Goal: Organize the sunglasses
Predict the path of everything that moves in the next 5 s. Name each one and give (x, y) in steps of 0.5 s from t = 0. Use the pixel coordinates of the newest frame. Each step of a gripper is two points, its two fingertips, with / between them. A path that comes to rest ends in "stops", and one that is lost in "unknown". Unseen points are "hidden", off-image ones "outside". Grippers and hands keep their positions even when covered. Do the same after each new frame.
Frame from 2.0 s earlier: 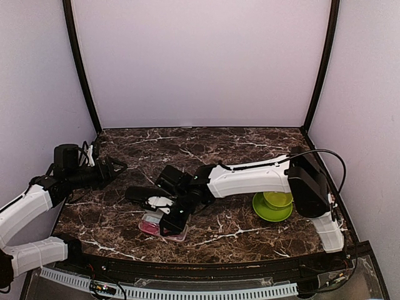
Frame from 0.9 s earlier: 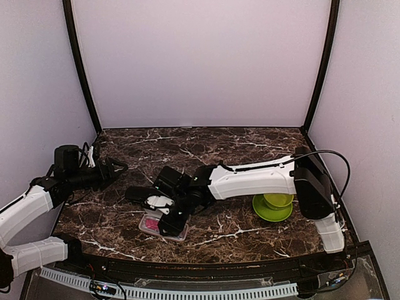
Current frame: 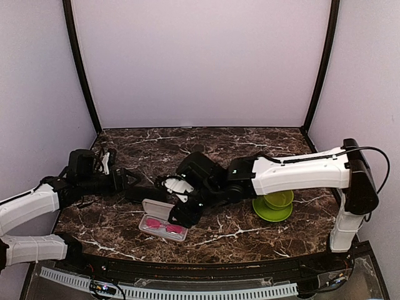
pink glasses case: (164, 221) (164, 221) (164, 221) (164, 221) (165, 223) (163, 225) (160, 229) (157, 233) (154, 236) (161, 231) (169, 224)
pink sunglasses: (164, 226) (164, 226) (164, 226) (164, 226) (164, 227) (161, 229) (157, 233) (154, 236) (152, 241) (159, 235) (167, 229)
robot's left gripper: (129, 184)/(140, 179) (135, 188)/(147, 183) (142, 194)/(152, 190) (149, 197)/(156, 195) (149, 198)/(155, 197) (147, 200)/(153, 199) (144, 202)/(149, 201) (138, 207)/(143, 206) (136, 208)/(142, 207) (142, 197)/(148, 196) (151, 191)/(157, 190)
robot's right gripper: (170, 220)/(180, 206) (181, 204)/(194, 195) (176, 208)/(186, 203) (175, 210)/(183, 206) (173, 214)/(179, 210) (171, 221)/(175, 216) (165, 224)/(169, 219) (158, 232)/(161, 226) (165, 227)/(167, 222) (179, 215)/(181, 211) (186, 211)/(187, 208)

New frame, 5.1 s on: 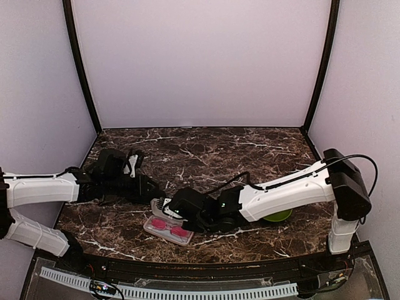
robot's left gripper: (152, 188)/(158, 187) (147, 194)/(156, 195) (143, 223)/(156, 227) (142, 228)/(155, 233) (145, 226)/(157, 231) stops
robot's right gripper: (186, 210)/(187, 207) (186, 209)/(188, 204) (180, 211)/(186, 197) (181, 200)/(192, 186) (179, 201)/(189, 189) (179, 205)/(188, 194) (178, 206)/(185, 197) (177, 208)/(182, 202) (176, 207)/(179, 204) (175, 213)/(179, 209) (177, 203)/(184, 198)

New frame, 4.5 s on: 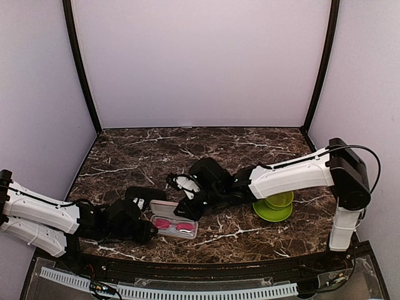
robot's left gripper: (148, 228)/(157, 230) (148, 228)/(157, 231) (148, 228)/(158, 230) (148, 228)/(158, 231) (148, 228)/(158, 231) (148, 228)/(157, 230) (145, 230)/(155, 232) (140, 228)/(152, 231) (138, 214)/(151, 216) (144, 219)/(155, 222) (148, 225)/(157, 227)
robot's right gripper: (175, 213)/(179, 209) (177, 203)/(184, 198) (177, 206)/(180, 204) (173, 211)/(175, 209) (171, 215)/(173, 213) (169, 222)/(172, 220) (171, 228)/(174, 226) (172, 229)/(180, 222) (181, 229)/(194, 216) (184, 233)/(197, 222) (186, 229)/(200, 218)

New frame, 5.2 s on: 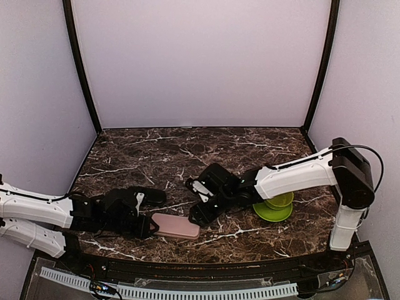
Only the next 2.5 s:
robot's left gripper: (150, 226)/(158, 228) (139, 190)/(156, 193) (111, 156)/(134, 154) (99, 141)/(123, 138) stops
robot's right gripper: (190, 220)/(204, 210) (212, 194)/(230, 186) (247, 160)/(271, 157) (261, 145)/(286, 142) (277, 131)/(303, 131) (276, 132)/(302, 132)

